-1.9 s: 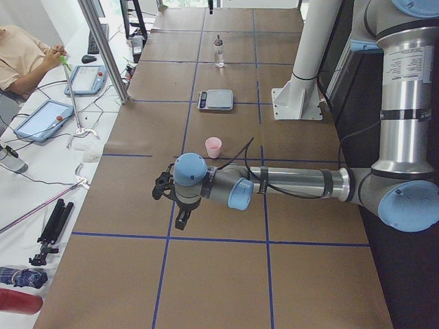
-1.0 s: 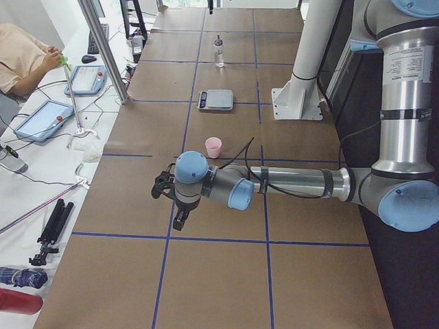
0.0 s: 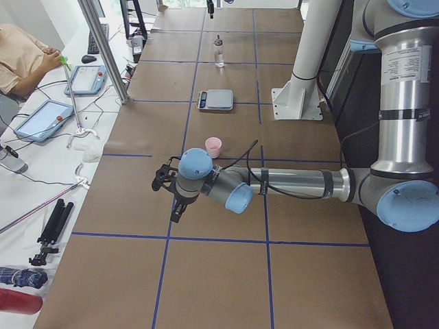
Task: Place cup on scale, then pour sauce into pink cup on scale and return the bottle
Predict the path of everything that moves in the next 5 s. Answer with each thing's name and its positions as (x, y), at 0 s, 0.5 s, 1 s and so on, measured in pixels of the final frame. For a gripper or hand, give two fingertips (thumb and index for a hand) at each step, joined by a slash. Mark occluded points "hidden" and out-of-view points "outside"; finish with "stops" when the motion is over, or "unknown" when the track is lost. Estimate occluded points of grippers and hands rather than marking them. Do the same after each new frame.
pink cup: (213, 147) (213, 147) (213, 147) (213, 147) (213, 144) (212, 136) (211, 123) (209, 94) (215, 91) stops
robot's left gripper: (177, 217)/(187, 195) (187, 188)/(193, 168) (207, 162)/(212, 145) (215, 158)/(219, 143) (217, 158)/(220, 145) (218, 150)/(218, 149) (211, 128)/(211, 127) (210, 96)/(210, 96) (215, 93)/(215, 92) (221, 93)/(221, 93) (221, 94)/(221, 94)
robot's right gripper: (213, 19)/(211, 14) (211, 24)/(209, 19) (211, 25)/(209, 20) (212, 25)/(209, 20) (212, 26)/(210, 21) (212, 26)/(210, 21) (210, 25)/(207, 21) stops

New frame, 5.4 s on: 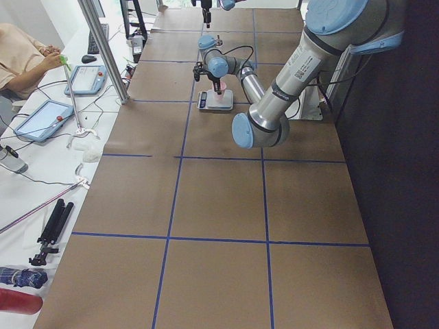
hand on the right: (54, 48)/(60, 51) (54, 49)/(60, 52) (55, 49)/(61, 52) (57, 48)/(63, 51) (60, 47)/(66, 50) (60, 46)/(66, 48) (59, 48)/(65, 50) (59, 50)/(64, 53) (61, 50)/(67, 52) stops
robot's left gripper: (220, 94)/(220, 94) (221, 95)/(221, 94) (221, 96)/(220, 88) (218, 89)/(218, 77) (205, 86)/(205, 74) (198, 86)/(197, 73) (193, 90)/(193, 77) (186, 101)/(188, 88) (183, 108)/(186, 95) stops
robot's right gripper: (209, 29)/(206, 24) (209, 29)/(206, 24) (209, 29)/(206, 24) (207, 31)/(204, 26) (209, 35)/(207, 32) (220, 41)/(216, 38) (231, 52)/(225, 48) (229, 55)/(225, 49) (226, 52)/(223, 46) (224, 53)/(223, 46) (222, 53)/(222, 46)

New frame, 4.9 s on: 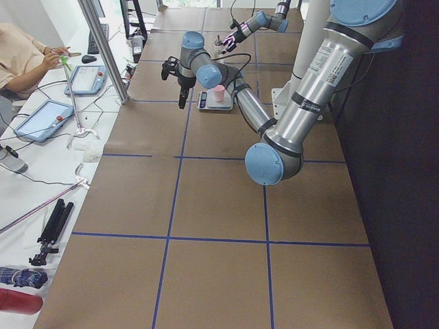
hand on the left: (56, 53)/(61, 58) (56, 53)/(61, 58) (56, 53)/(61, 58) (56, 53)/(61, 58) (56, 53)/(61, 58) (57, 53)/(62, 59) (58, 53)/(63, 59) (60, 53)/(65, 58) (63, 52)/(68, 56) (66, 50)/(72, 54) (68, 49)/(74, 53)
robot's left gripper: (182, 108)/(185, 95) (182, 108)/(186, 95) (182, 108)/(186, 95) (183, 109)/(186, 95) (182, 109)/(186, 96) (182, 109)/(186, 96) (182, 109)/(185, 97) (182, 109)/(185, 97) (182, 113)/(186, 100) (183, 116)/(187, 103) (179, 118)/(186, 106)
robot's right gripper: (223, 53)/(222, 46) (220, 57)/(221, 49) (219, 60)/(220, 52) (218, 60)/(219, 52) (217, 59)/(218, 51) (217, 59)/(218, 52) (217, 58)/(217, 53) (216, 58)/(216, 52) (215, 60)/(214, 52) (215, 64)/(214, 55) (220, 70)/(218, 61)

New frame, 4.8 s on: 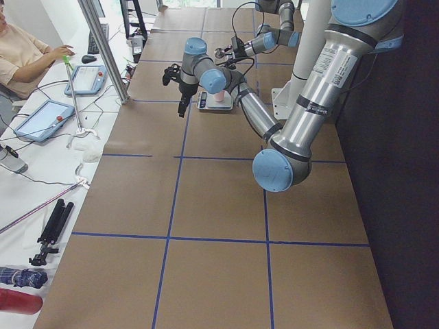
clear glass sauce bottle: (220, 54) (221, 59) (221, 64) (219, 65) (217, 67) (215, 68) (213, 67) (212, 66) (211, 63) (210, 61) (210, 59)
hand on the left: (68, 49)/(74, 53) (68, 49)/(74, 53) (68, 49)/(74, 53) (68, 49)/(76, 53) (68, 48)/(78, 53) (68, 47)/(78, 53) (68, 48)/(76, 53) (67, 48)/(73, 52) (64, 46)/(69, 50) (61, 45)/(66, 48) (57, 42)/(63, 46)
robot's left gripper: (182, 117)/(187, 104) (173, 122)/(181, 110) (162, 137)/(173, 125) (161, 146)/(173, 133) stops
robot's right gripper: (218, 68)/(217, 59) (221, 71)/(219, 61) (220, 70)/(217, 59) (218, 70)/(214, 59) (216, 70)/(213, 60) (213, 71)/(210, 62) (211, 68)/(207, 60) (209, 65)/(206, 58) (209, 63)/(205, 56) (208, 60)/(205, 54) (208, 58)/(205, 53)

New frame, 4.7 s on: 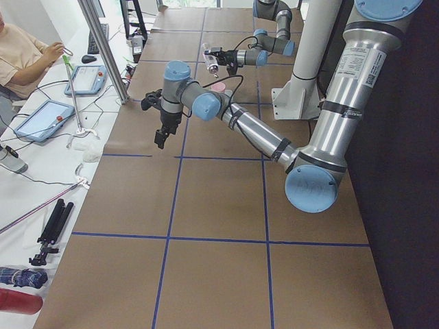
clear glass sauce bottle: (210, 60) (210, 58) (211, 57) (213, 55) (214, 55) (214, 54) stops
hand on the left: (60, 44)/(64, 47) (55, 41)/(62, 45) (45, 37)/(52, 38) (27, 30)/(30, 23) (16, 26)/(18, 14) outside outside outside outside outside outside
hand on the right: outside outside (51, 45)/(54, 45) (35, 40)/(34, 36) (24, 36)/(21, 30) (22, 34)/(18, 29) (20, 33)/(16, 28) (19, 31)/(14, 26) (18, 30)/(14, 24) (19, 29)/(15, 23) (22, 29)/(20, 22)
robot's right gripper: (208, 59)/(205, 53) (208, 58)/(205, 52) (208, 55)/(205, 48) (209, 54)/(206, 46) (211, 58)/(208, 48) (213, 64)/(211, 54) (214, 63)/(214, 55) stops

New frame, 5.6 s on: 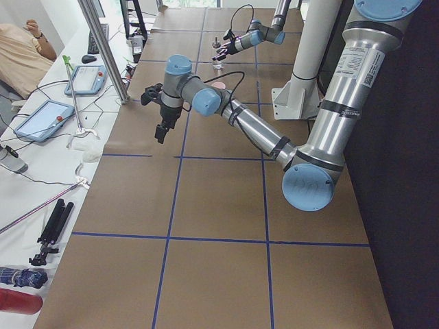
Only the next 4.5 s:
hand on the right: (27, 28)/(27, 22) (25, 28)/(25, 22) (22, 28)/(22, 23) (22, 25)/(21, 19) (24, 18)/(22, 12) (26, 16)/(23, 9) (28, 16)/(26, 9) (31, 16)/(28, 9) (27, 16)/(25, 9) (22, 16)/(19, 10)
robot's left gripper: (161, 142)/(171, 129) (161, 142)/(171, 129) (161, 143)/(171, 129) (161, 145)/(172, 132) (158, 150)/(170, 137) (153, 156)/(166, 143) (139, 176)/(153, 161) (135, 205)/(147, 184) (154, 221)/(163, 197) (157, 223)/(167, 200)
robot's right gripper: (213, 59)/(217, 53) (214, 60)/(218, 52) (222, 59)/(225, 52) (231, 57)/(233, 49) (234, 52)/(234, 43) (229, 40)/(226, 30) (215, 23)/(211, 16) (208, 8)/(205, 2) (210, 7)/(208, 2) (210, 7)/(208, 2)

